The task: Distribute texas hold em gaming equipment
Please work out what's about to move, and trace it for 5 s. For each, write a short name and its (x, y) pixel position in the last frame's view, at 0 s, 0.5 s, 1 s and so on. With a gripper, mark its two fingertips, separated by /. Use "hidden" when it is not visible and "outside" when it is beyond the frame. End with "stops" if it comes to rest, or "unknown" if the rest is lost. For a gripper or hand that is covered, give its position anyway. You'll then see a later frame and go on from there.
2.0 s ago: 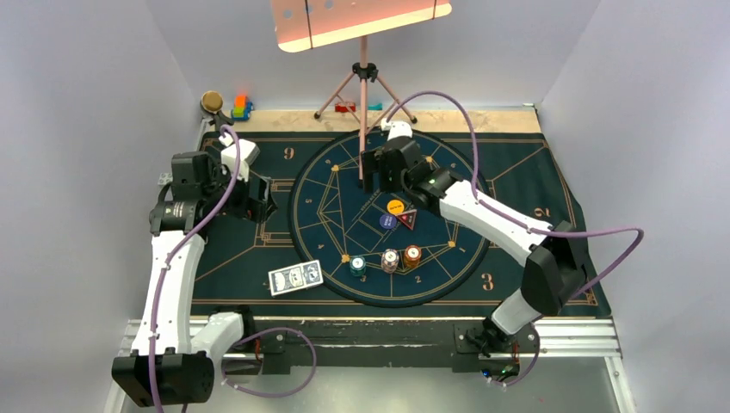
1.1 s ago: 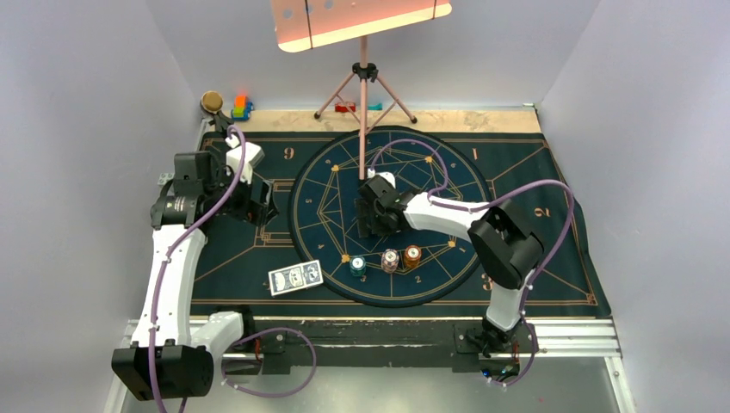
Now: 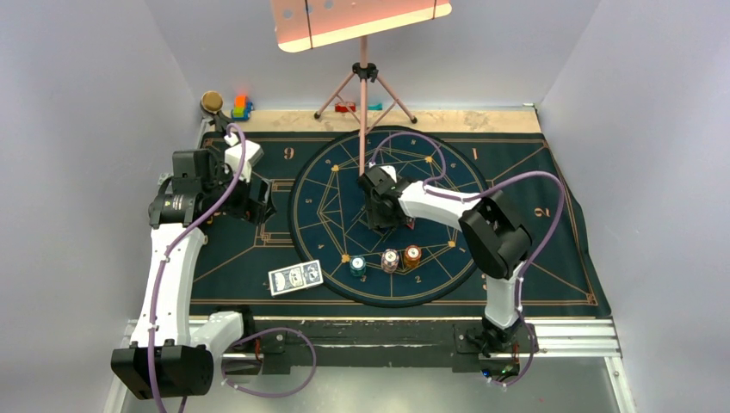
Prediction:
blue round button: hidden hidden (362, 210) hidden (379, 197) (379, 197) (379, 197) (374, 200) (364, 209) (352, 221) (352, 221)
robot's left gripper: (245, 194)/(275, 209) (242, 194)/(272, 208) (230, 193)/(264, 207) (235, 197)/(267, 210) stops
robot's right gripper: (377, 226)/(394, 223) (372, 226)/(384, 223) (326, 222)/(333, 220) (345, 214)/(366, 208) (354, 200)/(376, 195) (368, 191)/(391, 187) (367, 192)/(384, 189) (362, 197)/(379, 193) (351, 207)/(362, 204) (304, 226)/(320, 221) (342, 214)/(365, 211)

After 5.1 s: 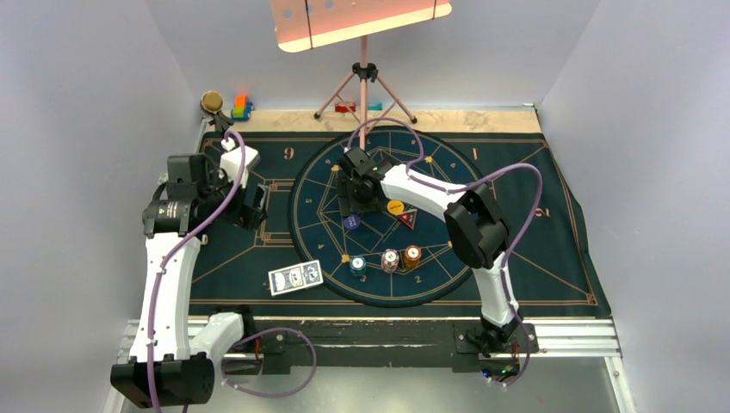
blue round button: (352, 221) (351, 222) (334, 228) (298, 240) stops
yellow round button: (395, 206) (395, 206) (395, 206) hidden (395, 206) (397, 206) (411, 201) (419, 196) hidden hidden (416, 183)
robot's right gripper: (344, 216)/(367, 213) (339, 225)/(360, 221) (326, 228)/(341, 225) (285, 235)/(301, 232) (345, 205)/(366, 203) (371, 218)/(384, 217) (390, 202)/(402, 203) (404, 182)/(419, 183) (404, 197)/(429, 198) (410, 202)/(425, 202) (410, 182)/(424, 182)

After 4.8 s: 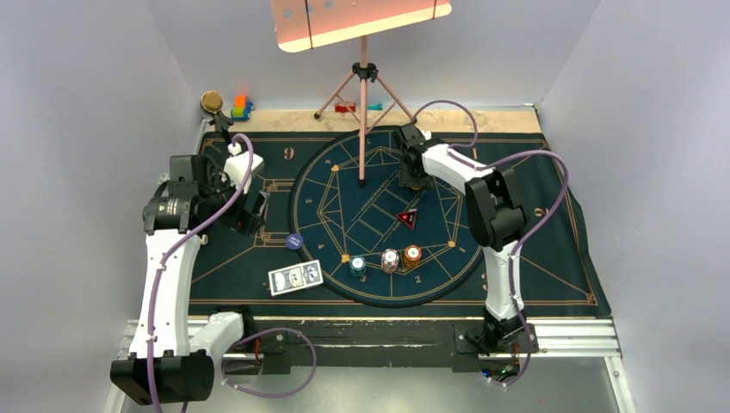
red triangular marker: (407, 218) (407, 218) (416, 226) (425, 234) (439, 248) (439, 249) (439, 249) hidden hidden (439, 249) hidden
green poker chips: (358, 264) (358, 264) (358, 264) (358, 264) (358, 264) (358, 264) (358, 264) (358, 264) (358, 264) hidden (318, 229)
robot's right gripper: (410, 187)/(423, 188) (405, 192)/(429, 192) (387, 210)/(406, 206) (407, 220)/(418, 219) (437, 235)/(449, 237) (377, 195)/(410, 193) (345, 257)/(373, 244) (346, 266)/(367, 255) (351, 265)/(363, 258) (339, 249)/(352, 243) (314, 229)/(326, 223)

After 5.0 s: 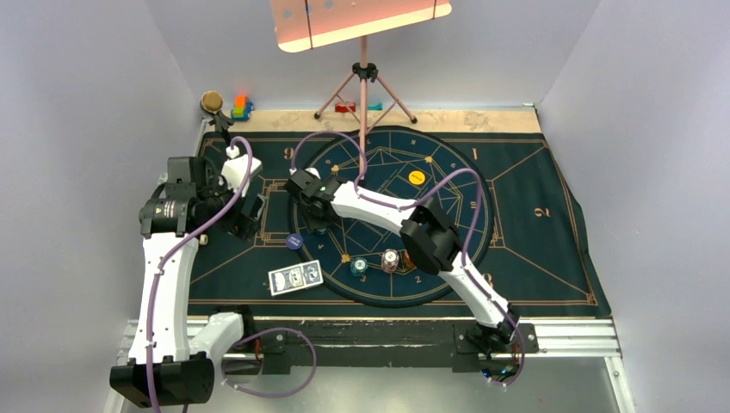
green poker chips: (359, 266) (359, 266) (359, 266) (359, 266) (359, 266) (359, 266) (362, 253) (366, 235) (380, 207) (394, 181) (394, 182)
robot's right gripper: (314, 229)/(326, 224) (311, 229)/(323, 224) (306, 228)/(331, 217) (341, 251)/(366, 236) (345, 267)/(367, 252) (349, 268)/(365, 257) (353, 267)/(364, 259) (345, 251)/(356, 243) (392, 179)/(405, 178) (387, 180)/(400, 179) (381, 178)/(406, 176)

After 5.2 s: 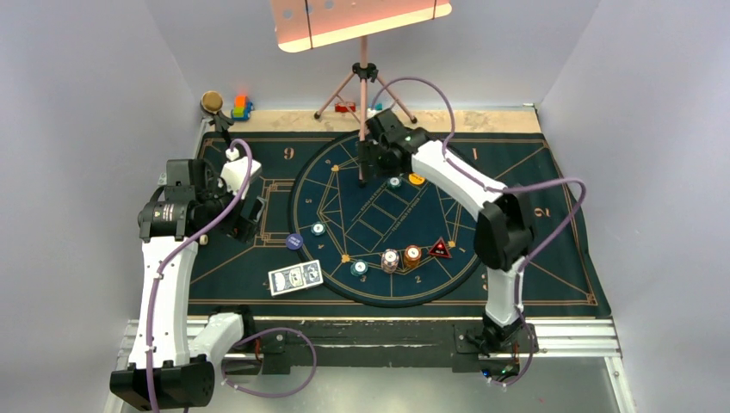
green poker chips: (359, 268) (359, 268) (359, 268) (358, 266) (372, 248) (437, 210) (460, 230) (461, 230) hidden hidden hidden
robot's right gripper: (366, 180)/(394, 174) (338, 270)/(363, 252) (346, 276)/(369, 261) (354, 271)/(366, 263) (348, 255)/(360, 247) (438, 216)/(451, 218) (452, 225)/(468, 231) (438, 211)/(467, 218) (368, 237)/(399, 224) (375, 259)/(399, 245) (379, 259)/(397, 248)

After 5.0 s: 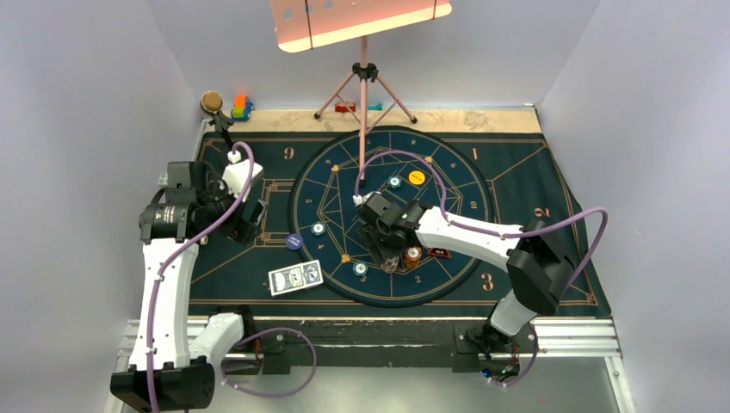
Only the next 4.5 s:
pink and white poker chips: (390, 258) (390, 258) (379, 249) (349, 233) (337, 240) (330, 245) stops
robot's right gripper: (379, 259)/(397, 248) (381, 260)/(394, 252) (373, 249)/(385, 242) (336, 231)/(348, 225) (327, 239)/(338, 233) (321, 245)/(332, 238) (319, 237)/(344, 221) (366, 254)/(393, 237) (373, 258)/(396, 242) (374, 264)/(396, 248)

